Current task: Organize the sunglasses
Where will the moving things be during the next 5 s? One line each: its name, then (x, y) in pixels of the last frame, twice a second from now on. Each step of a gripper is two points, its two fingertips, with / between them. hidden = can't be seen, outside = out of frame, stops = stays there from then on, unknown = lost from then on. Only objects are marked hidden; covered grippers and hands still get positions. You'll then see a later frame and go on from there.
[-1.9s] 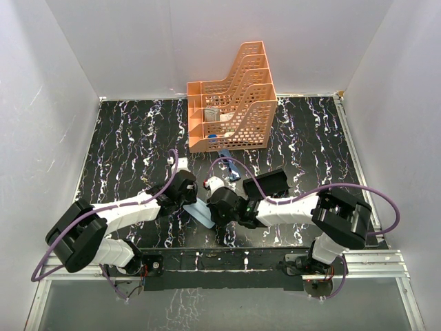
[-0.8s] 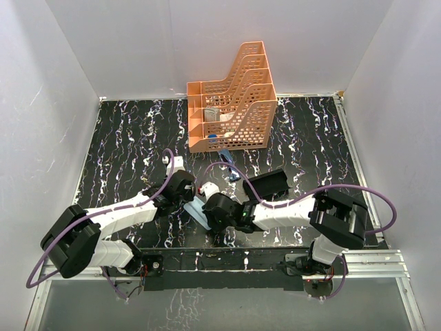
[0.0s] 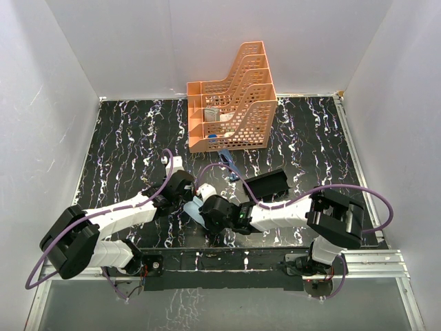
robot's left gripper: (182, 192)/(189, 191) (182, 192)/(189, 191) (182, 192)/(189, 191) (182, 192)/(189, 191) (182, 192)/(189, 191) (184, 191)/(188, 190) (185, 201)/(188, 201) (187, 201)/(190, 201) (185, 203)/(191, 203) stops
robot's right gripper: (205, 226)/(208, 224) (205, 222)/(207, 220) (206, 223)/(207, 222) (203, 227)/(204, 226) (201, 227)/(202, 226) (203, 223)/(204, 222) (205, 223)/(206, 222) (215, 222)/(216, 222) (216, 222)/(219, 221) (216, 225)/(219, 224) (215, 226)/(218, 225)

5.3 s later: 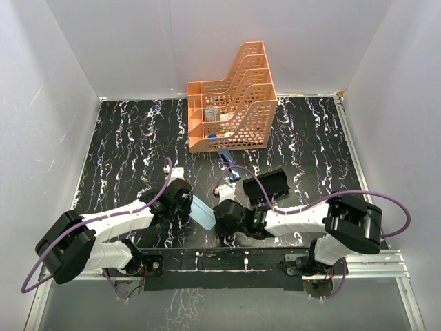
robot's right gripper: (216, 227)/(218, 226) (214, 218)/(215, 218) (217, 201)/(218, 201) (217, 197)/(219, 196) (221, 198)/(222, 198) (221, 199)/(223, 199) (221, 199)/(223, 199) (225, 204)/(226, 203) (221, 208)/(223, 207) (217, 207)/(221, 206) (217, 207)/(221, 206)

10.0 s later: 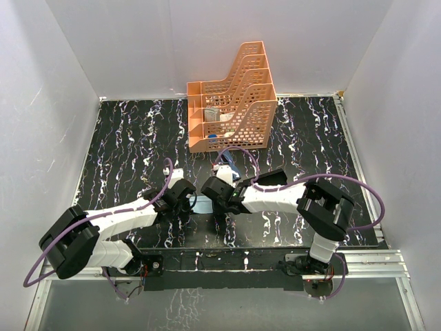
light blue cleaning cloth: (203, 205) (203, 205) (203, 205) (203, 205) (203, 205) (203, 205) (204, 205) (204, 205) (205, 205) (207, 203) (216, 197)
robot's left gripper: (188, 209)/(189, 209) (188, 209)/(189, 209) (189, 209)/(189, 209) (189, 209)/(190, 209) (189, 209)/(190, 209) (189, 209)/(190, 209) (189, 209)/(190, 209) (189, 209)/(190, 209) (189, 208)/(190, 208) (193, 203)/(194, 203) (203, 197)/(203, 197)
robot's right gripper: (216, 207)/(221, 207) (219, 209)/(225, 209) (220, 209)/(225, 209) (220, 208)/(225, 207) (220, 206)/(224, 205) (219, 207)/(223, 206) (219, 207)/(221, 206) (219, 207)/(220, 206) (220, 206)/(221, 206) (227, 202)/(228, 202) (234, 194)/(236, 194)

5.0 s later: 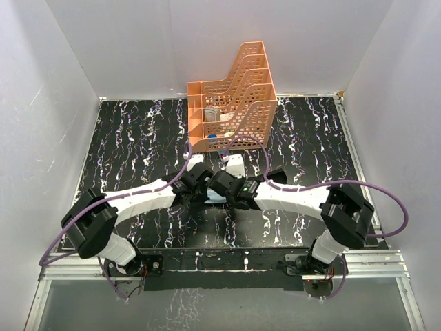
light blue cleaning cloth: (216, 197) (229, 189) (241, 181) (249, 180) (258, 178) (260, 177) (262, 175) (263, 175) (264, 176) stops
robot's left gripper: (203, 197)/(204, 197) (217, 188)/(218, 188) (228, 183)/(229, 183) (239, 178)/(240, 178) (243, 180)/(244, 180) (245, 176)/(246, 176) (247, 176)/(248, 176) (249, 178)/(249, 178) (250, 178)/(251, 178) (250, 179)/(251, 179) (251, 183)/(252, 183)
robot's right gripper: (234, 193)/(236, 193) (247, 186)/(248, 186) (260, 181)/(262, 181) (272, 177)/(273, 177) (275, 172)/(277, 172) (276, 170)/(278, 170) (278, 170)/(280, 170) (277, 170)/(279, 170) (278, 172)/(280, 172) stops

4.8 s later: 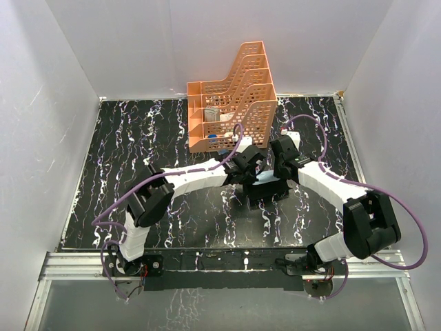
light blue cleaning cloth: (265, 177) (266, 179) (266, 181) (266, 182) (266, 182) (267, 183) (267, 183) (267, 183) (267, 183) (262, 183) (258, 183)
black glasses case: (266, 185) (266, 185) (266, 185) (266, 185) (266, 185) (266, 185) (266, 185) (266, 185) (266, 185) (261, 186) (256, 188)
robot's left gripper: (251, 179)/(252, 179) (250, 187)/(251, 186) (250, 187)/(251, 187) (251, 187)/(252, 187) (252, 188)/(252, 188) (252, 188)/(253, 188) (252, 189)/(253, 189) (253, 188)/(254, 188) (253, 188)/(253, 188) (252, 188)/(253, 188) (243, 186)/(244, 186)
robot's right gripper: (281, 172)/(282, 173) (280, 173)/(281, 173) (280, 176)/(281, 176) (280, 178)/(281, 178) (282, 179)/(283, 179) (281, 179)/(283, 180) (280, 176)/(281, 176) (280, 175)/(282, 176) (282, 177)/(283, 177) (281, 186)/(283, 187) (269, 191)/(270, 191)

